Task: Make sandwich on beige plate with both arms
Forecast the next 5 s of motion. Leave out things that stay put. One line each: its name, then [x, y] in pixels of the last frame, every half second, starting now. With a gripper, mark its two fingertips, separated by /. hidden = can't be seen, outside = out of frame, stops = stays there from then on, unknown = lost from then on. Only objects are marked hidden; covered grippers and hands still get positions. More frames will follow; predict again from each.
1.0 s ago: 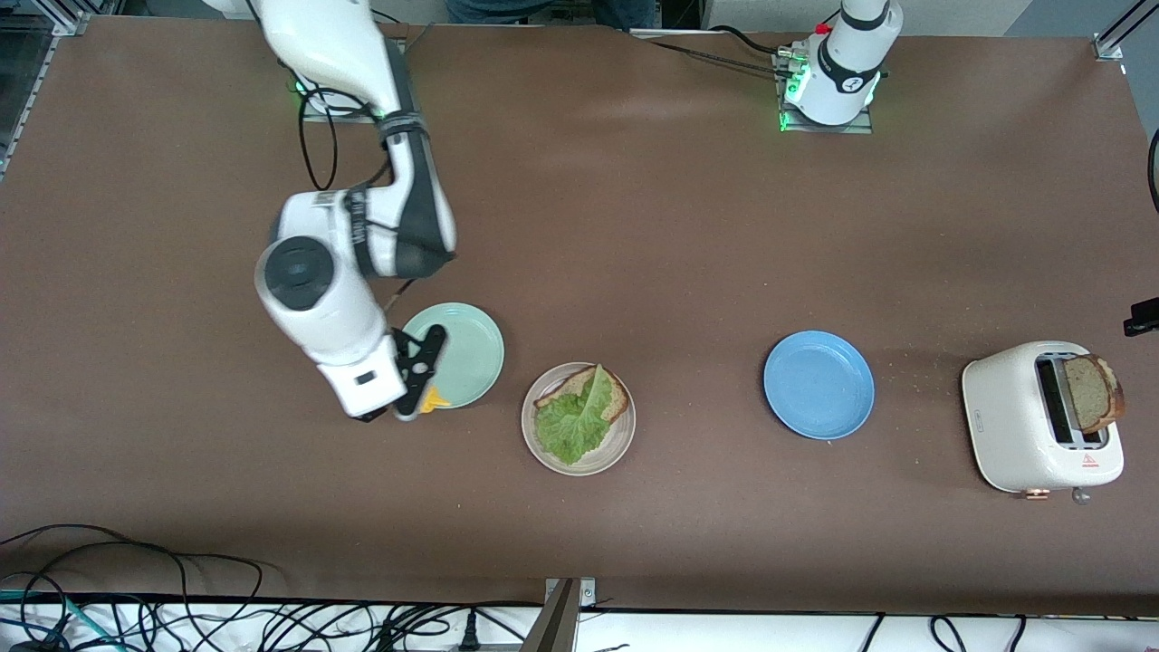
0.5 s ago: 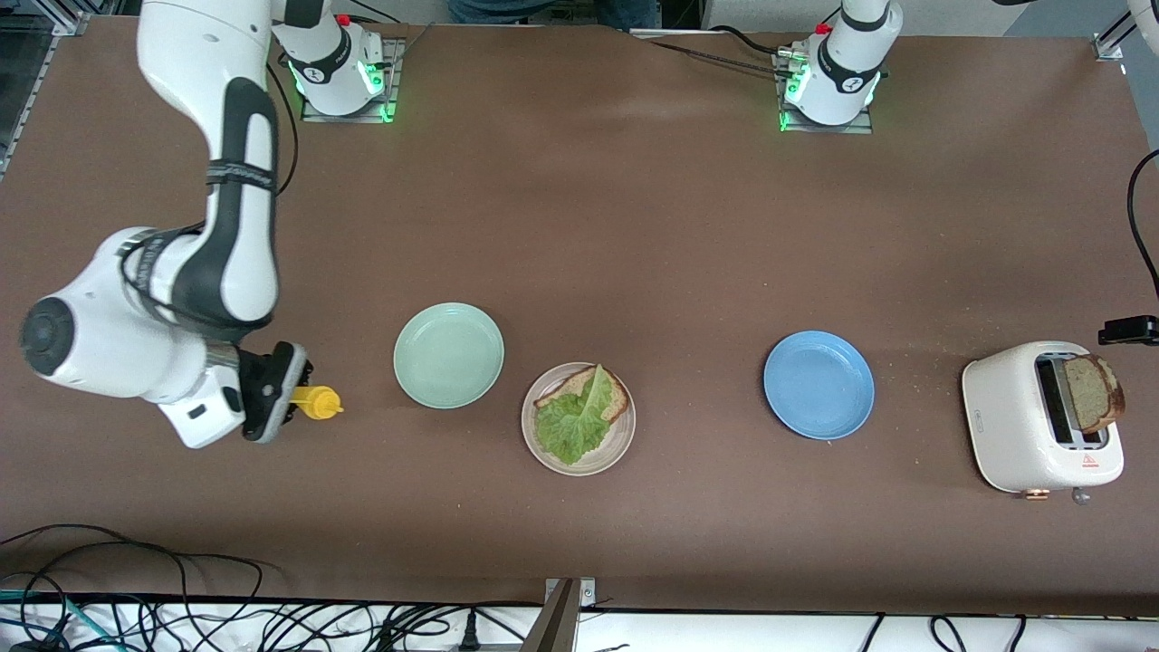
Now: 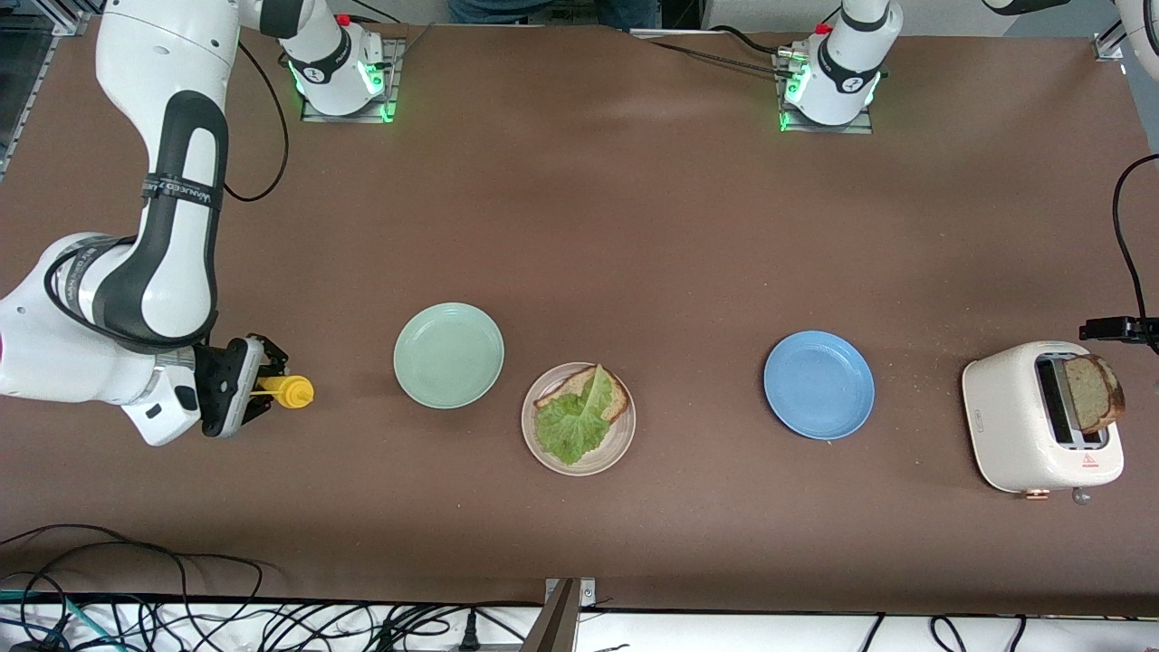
yellow mustard bottle: [286, 389] [292, 380] [298, 367] [312, 350] [330, 342] [338, 342] stops
slice of bread: [1092, 391] [1092, 391] [1092, 391] [1092, 391] [1098, 395] [1056, 395] [975, 389] [888, 384] [730, 394] [603, 417] [562, 419]
robot's left gripper: [1086, 332]/[1150, 337] [1093, 365]/outside [1075, 385]/[1129, 384] [1087, 392]/[1121, 391] [1105, 396]/[1113, 396] [1148, 398]/[1156, 397] [1107, 386]/[1113, 385] [903, 377]/[908, 375] [751, 392]/[755, 390] [613, 409]/[617, 406] [572, 407]/[575, 405]
robot's right gripper: [293, 390]/[295, 383] [305, 383]/[307, 376] [320, 361]/[321, 355] [336, 343]/[335, 337] [354, 342]/[354, 336] [361, 345]/[361, 339] [364, 353]/[363, 335] [330, 373]/[332, 323] [268, 375]/[272, 325] [223, 361]/[221, 307] [197, 352]/[209, 304]

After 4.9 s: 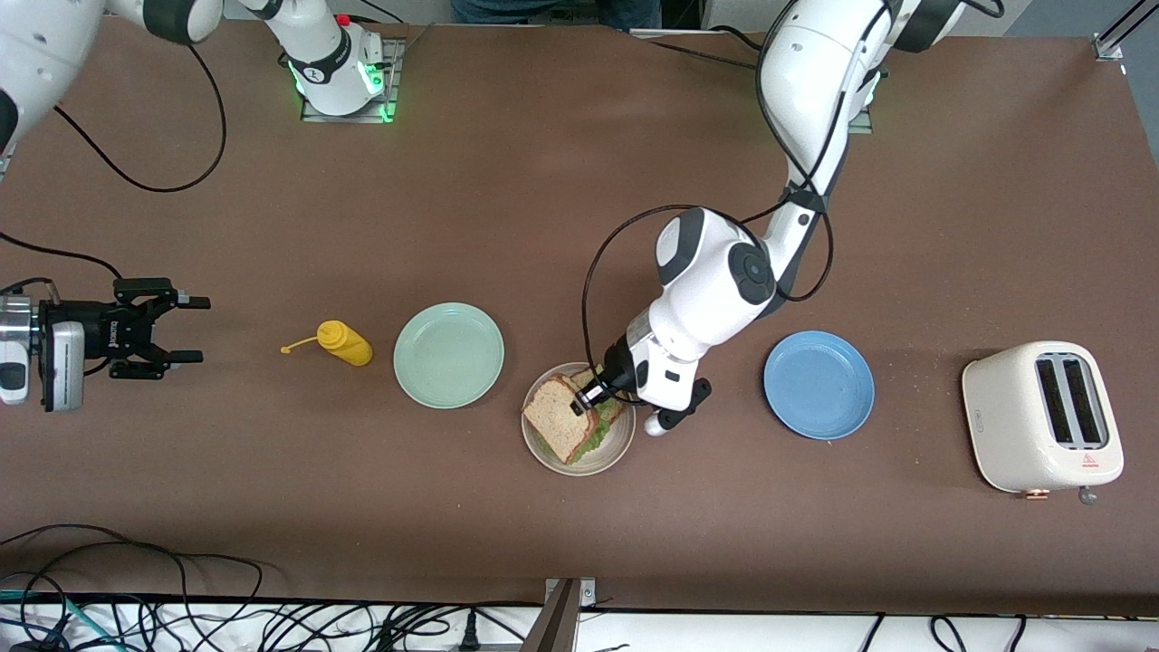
robot's left gripper: [574, 408]/[577, 406] [575, 409]/[580, 406] [575, 414]/[596, 399] [589, 418]/[619, 393] [672, 420]/[707, 393] [859, 403]/[910, 374] [955, 330]/[1019, 315] [984, 308]/[1048, 295] [978, 306]/[1042, 295] stops
robot's right gripper: [203, 353]/[210, 304] [146, 318]/[185, 278] [103, 247]/[168, 230] [74, 198]/[142, 195] [79, 194]/[150, 190] stops

